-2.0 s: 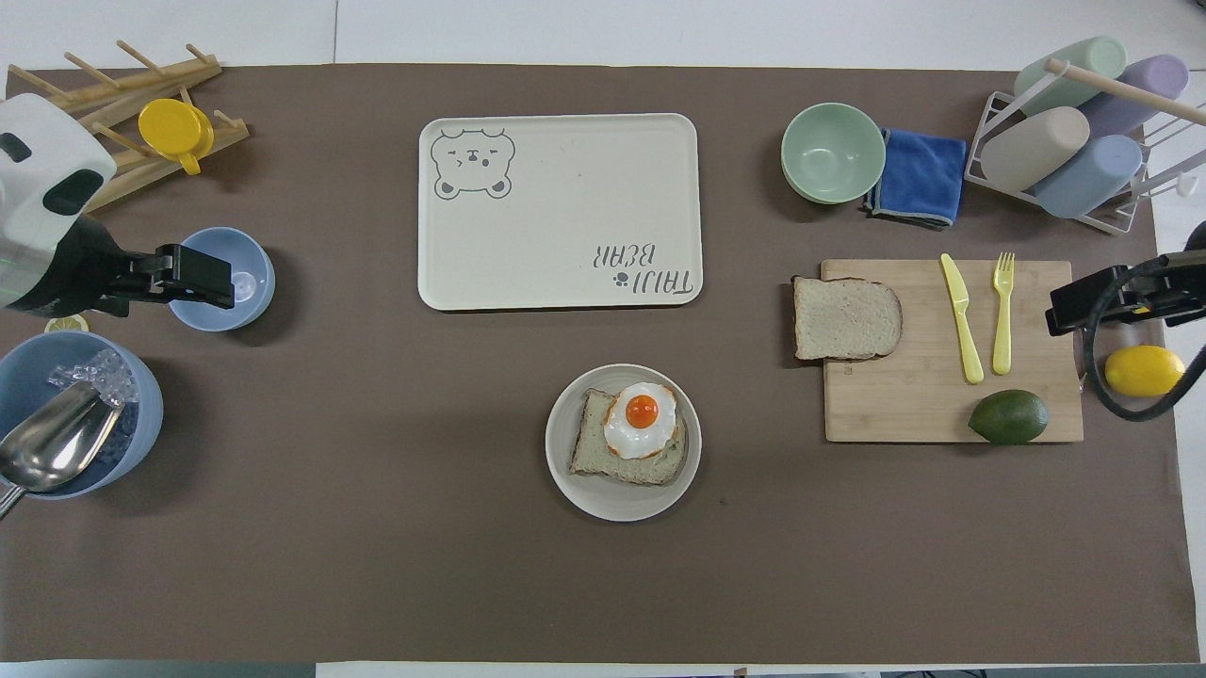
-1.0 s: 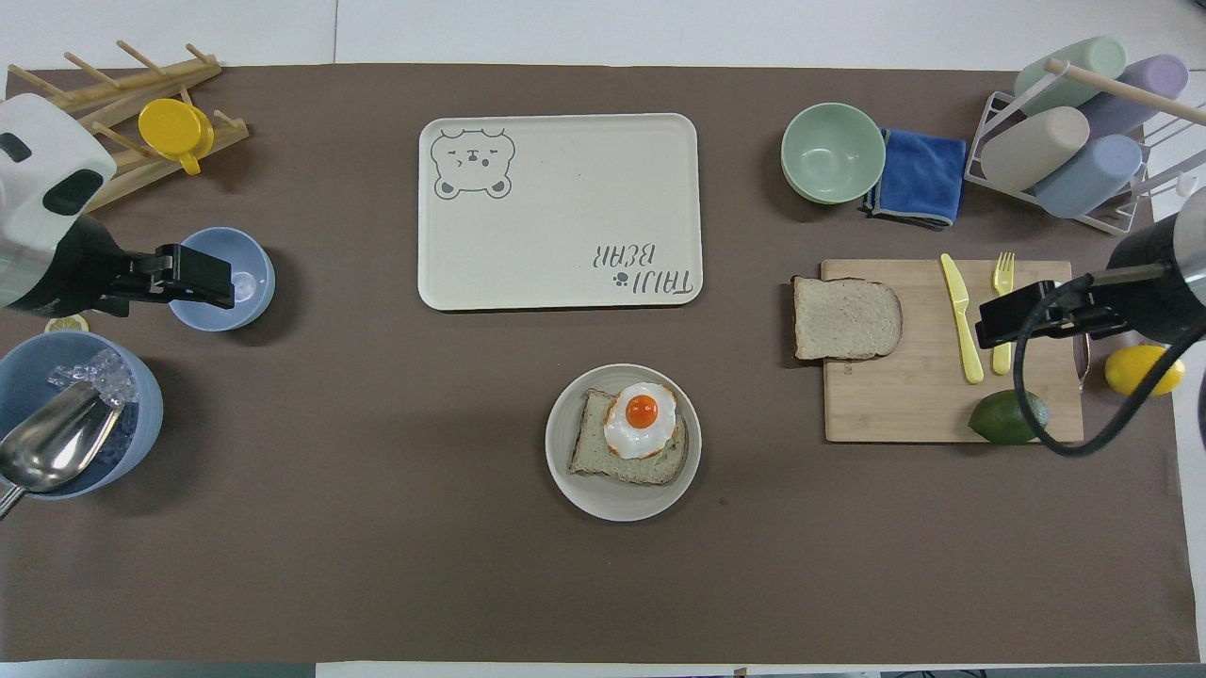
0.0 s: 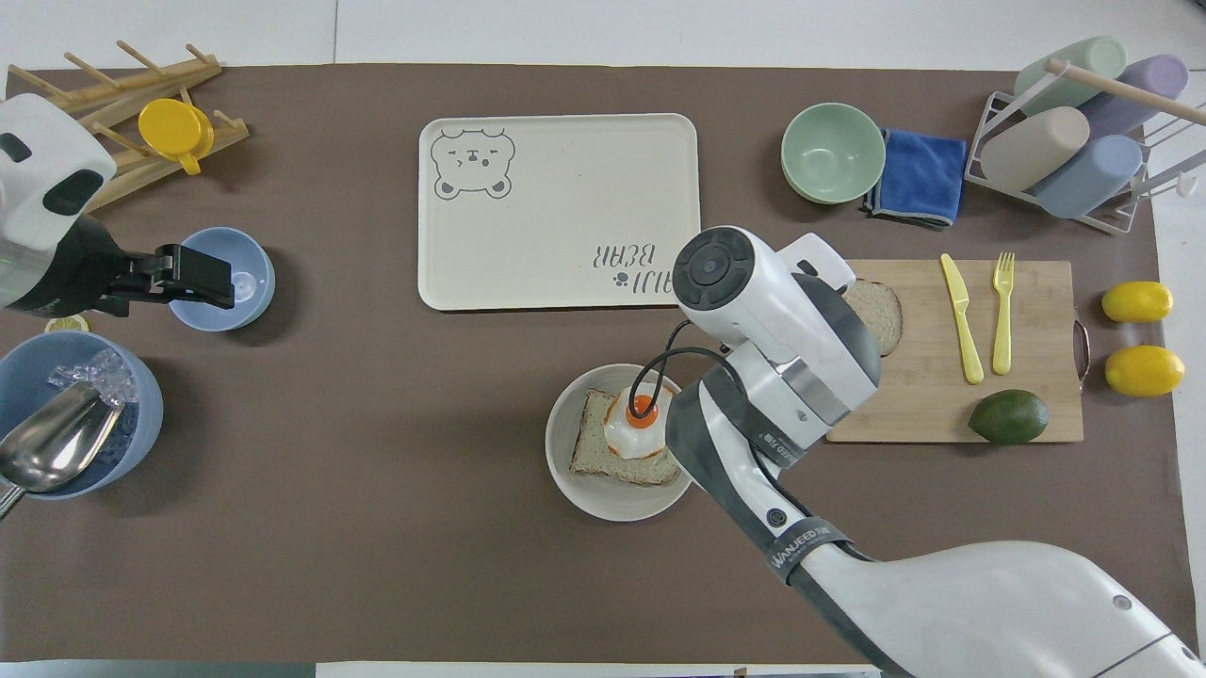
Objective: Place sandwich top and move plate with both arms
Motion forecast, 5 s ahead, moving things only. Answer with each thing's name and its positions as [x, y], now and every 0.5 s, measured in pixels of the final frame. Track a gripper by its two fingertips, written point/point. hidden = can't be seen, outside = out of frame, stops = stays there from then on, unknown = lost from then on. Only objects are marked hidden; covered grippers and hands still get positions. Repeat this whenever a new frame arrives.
plain bread slice: [846, 318] [846, 318] [846, 318] [847, 318] [846, 318] [816, 332] [695, 400] [629, 417] stops
robot's right gripper: [835, 348]/[764, 344] [840, 339]/[771, 337] [838, 339]/[771, 340] [854, 334]/[787, 339] [842, 334]/[803, 339] [802, 343]/[792, 345] [694, 426]/[687, 427] [630, 437]/[622, 439] [626, 440]/[618, 442] [613, 445]/[605, 446] [598, 446]/[592, 446]

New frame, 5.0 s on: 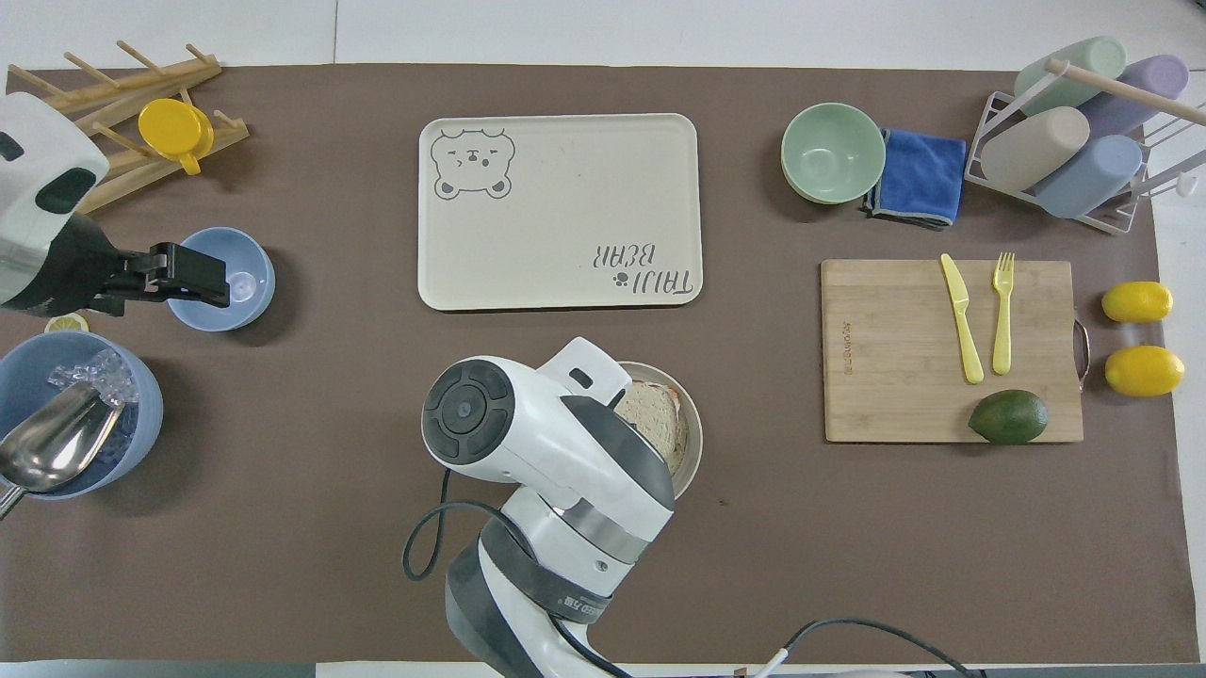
plain bread slice: [624, 422] [618, 422] [618, 422] [618, 422] [618, 422] [618, 422] [618, 422] [620, 422] [613, 422] [609, 414] [605, 385]
round white plate: [622, 441] [622, 441] [622, 441] [622, 441] [622, 441] [622, 441] [622, 441] [622, 441] [619, 439] [615, 430] [608, 402]
bread slice with fried egg: [627, 435] [627, 435] [627, 435] [627, 435] [627, 435] [627, 435] [627, 435] [627, 435] [623, 435] [619, 426] [612, 396]
robot's left gripper: [217, 292]/[116, 301] [214, 289]/[114, 299] [228, 292]/[130, 304] [341, 331]/[256, 348] [487, 384]/[414, 402] [533, 396]/[466, 410] [556, 412]/[491, 421] [561, 419]/[501, 426] [550, 425]/[532, 426] [545, 424]/[540, 425] [541, 406]/[538, 407]
robot's right gripper: [598, 446]/[592, 446] [608, 433]/[577, 434] [644, 411]/[568, 406] [747, 366]/[659, 357] [942, 310]/[841, 300] [1051, 329]/[940, 322] [1089, 340]/[972, 331] [1135, 342]/[1019, 337] [1131, 341]/[1016, 336] [1133, 330]/[1019, 324] [1140, 329]/[1025, 323]

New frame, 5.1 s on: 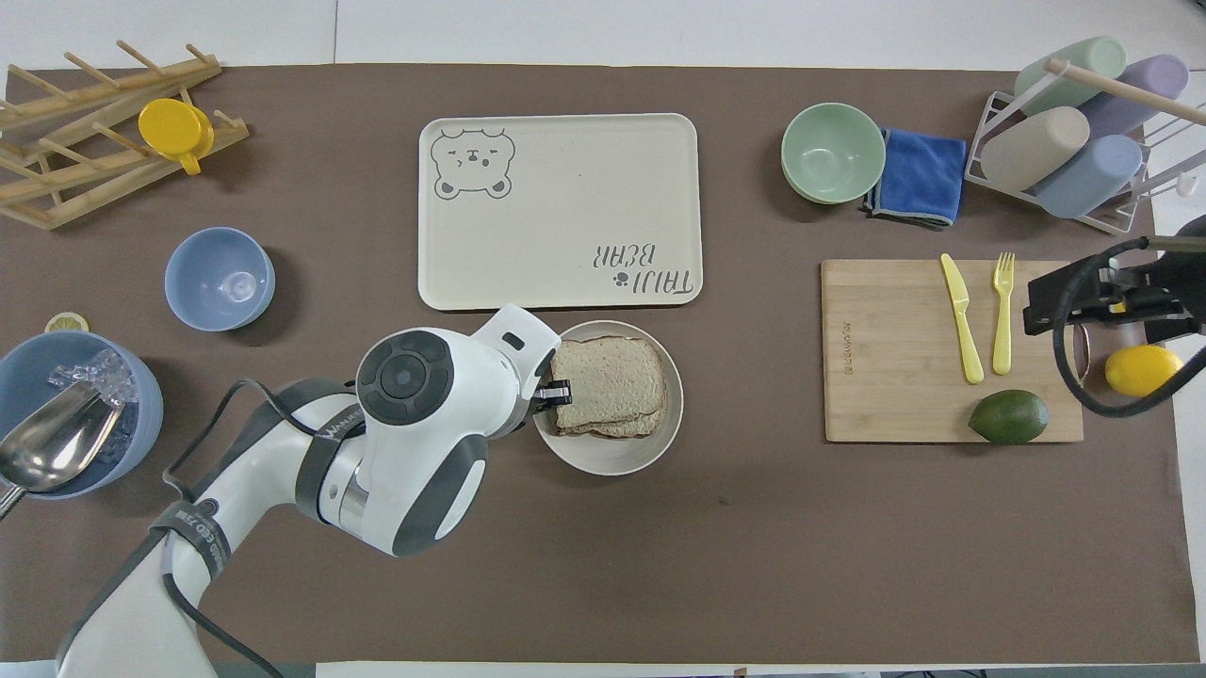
plain bread slice: [605, 380] [570, 312] [543, 220] [545, 176] [543, 179] [539, 189] stops
round white plate: [607, 397] [577, 332] [554, 243] [556, 197] [553, 198] [550, 207] stops
bread slice with fried egg: [610, 392] [579, 326] [556, 235] [556, 191] [553, 192] [550, 202] stops
robot's left gripper: [536, 399]/[533, 400] [493, 312]/[490, 313] [471, 256]/[468, 257] [476, 208]/[473, 210] [481, 212]/[479, 213] [484, 218]/[468, 224] [432, 178]/[367, 199] [324, 181]/[243, 201] [221, 246]/[125, 262] [230, 323]/[131, 334] [230, 322]/[129, 327]

